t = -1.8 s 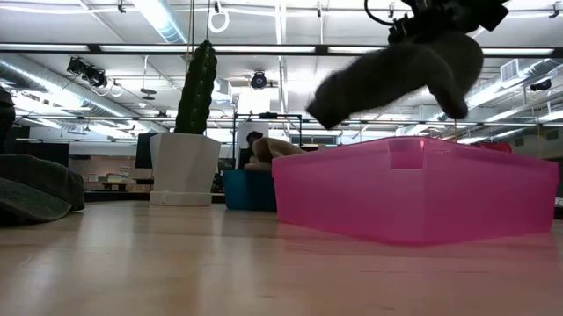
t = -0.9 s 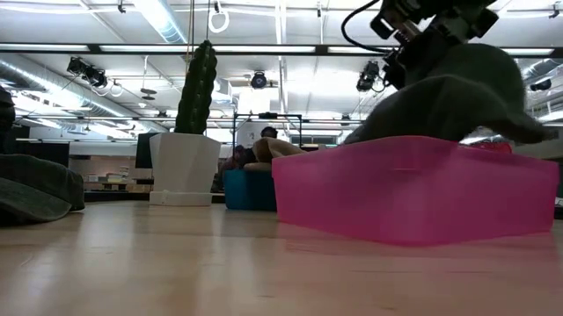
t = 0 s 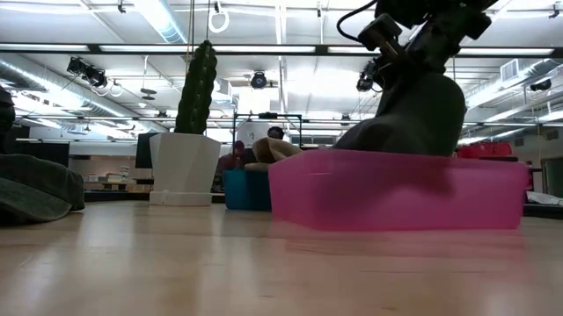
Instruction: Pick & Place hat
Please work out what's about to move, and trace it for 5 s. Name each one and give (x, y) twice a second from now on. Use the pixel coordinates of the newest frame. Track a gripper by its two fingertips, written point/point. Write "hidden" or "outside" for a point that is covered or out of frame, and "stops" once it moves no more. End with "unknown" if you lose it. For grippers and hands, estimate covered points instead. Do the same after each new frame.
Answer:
dark green baseball cap: (396, 140) (398, 139) (386, 145) (374, 151) (380, 158) (393, 165) (402, 174) (401, 185) (400, 193) stops
robot's right gripper: (380, 117)/(380, 117) (384, 113)/(385, 114) (363, 106)/(363, 107) (353, 125)/(355, 127) (347, 113)/(373, 139) (370, 127)/(409, 158) (418, 128)/(451, 149) (454, 110)/(483, 128) outside outside outside

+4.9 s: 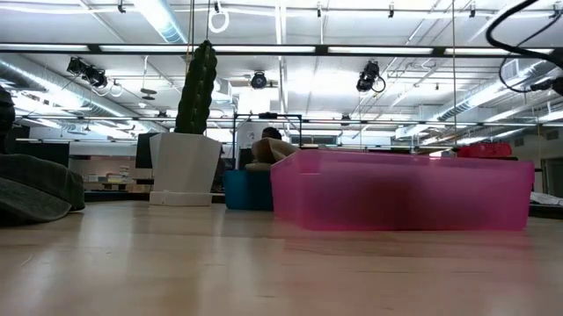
dark green baseball cap: hidden hidden hidden hidden hidden hidden hidden hidden hidden (560, 197) (545, 123)

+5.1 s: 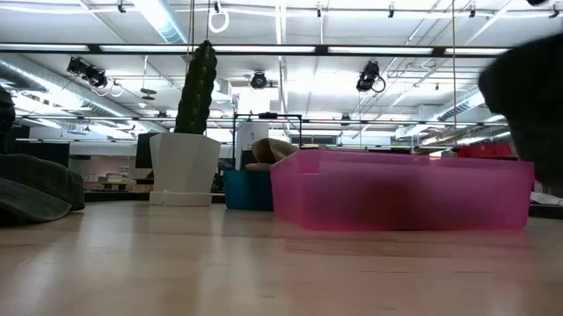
dark green baseball cap: (541, 107) (475, 9) (412, 0) (395, 0) (370, 7) (342, 14) (338, 18) (341, 16) (353, 13) (360, 8) (343, 0)
robot's right gripper: outside outside outside outside outside outside outside outside outside/(378, 15) (435, 4)/(433, 36) outside/(394, 7)

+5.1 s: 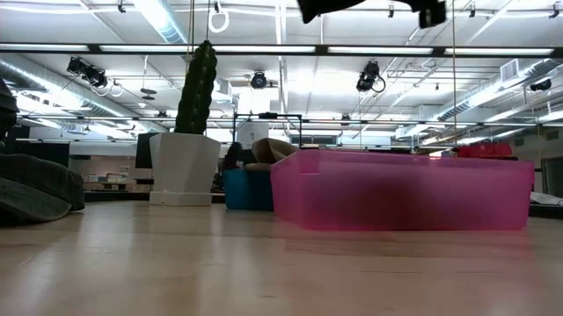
dark green baseball cap: (334, 0) (329, 0) (317, 0) (321, 0) (326, 0) (330, 0) (337, 0) (360, 28) (395, 76) (422, 113) (424, 124)
robot's right gripper: outside outside outside outside outside outside outside outside (429, 59)/(429, 59) (440, 78)/(440, 79) (443, 84)/(443, 84)

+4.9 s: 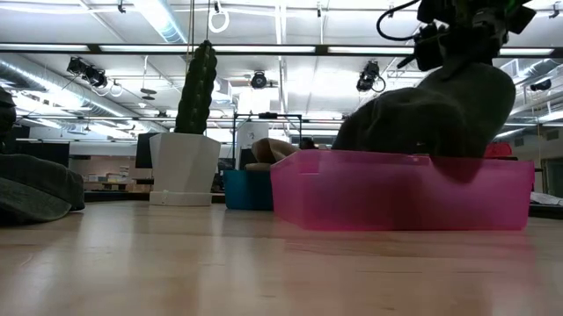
dark green baseball cap: (400, 193) (393, 193) (387, 194) (382, 194) (378, 195) (373, 195) stops
dark green baseball cap: (429, 123) (402, 128) (392, 140) (384, 152) (386, 164) (380, 160) stops
translucent pink plastic bin: (402, 190) (395, 190) (389, 190) (384, 190) (380, 190) (375, 190) stops
robot's left gripper: outside outside outside outside outside outside outside outside outside (124, 16)/(119, 5) (75, 85)/(29, 58)
robot's right gripper: (446, 80)/(446, 80) (414, 88)/(415, 89) (408, 101)/(409, 101) (398, 126)/(398, 126) (399, 142)/(407, 151) (398, 123)/(425, 156) (437, 109)/(460, 133) (468, 106)/(470, 108) (476, 93)/(480, 99) (480, 80)/(486, 97) (476, 68)/(480, 97)

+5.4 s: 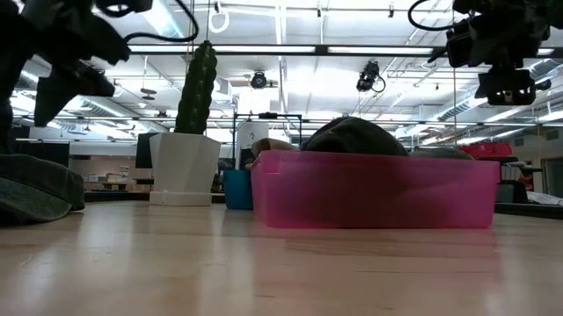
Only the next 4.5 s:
dark green baseball cap: (26, 189) (27, 189) (28, 190) (46, 192) (64, 191) (92, 174) (154, 131) (218, 55) hidden (281, 0)
robot's left gripper: (40, 125)/outside (20, 152)/outside (50, 175)/(13, 168) (56, 200)/(43, 200) (77, 211)/(84, 209) (130, 185)/(130, 185) (199, 93)/(199, 93) (230, 0)/(230, 0) outside outside
robot's right gripper: (472, 66)/(479, 96) (462, 71)/(471, 100) (452, 71)/(461, 100) (453, 70)/(462, 99) (456, 68)/(464, 98) (453, 66)/(461, 97) (447, 58)/(453, 90) (428, 33)/(431, 67) outside/(372, 5) outside

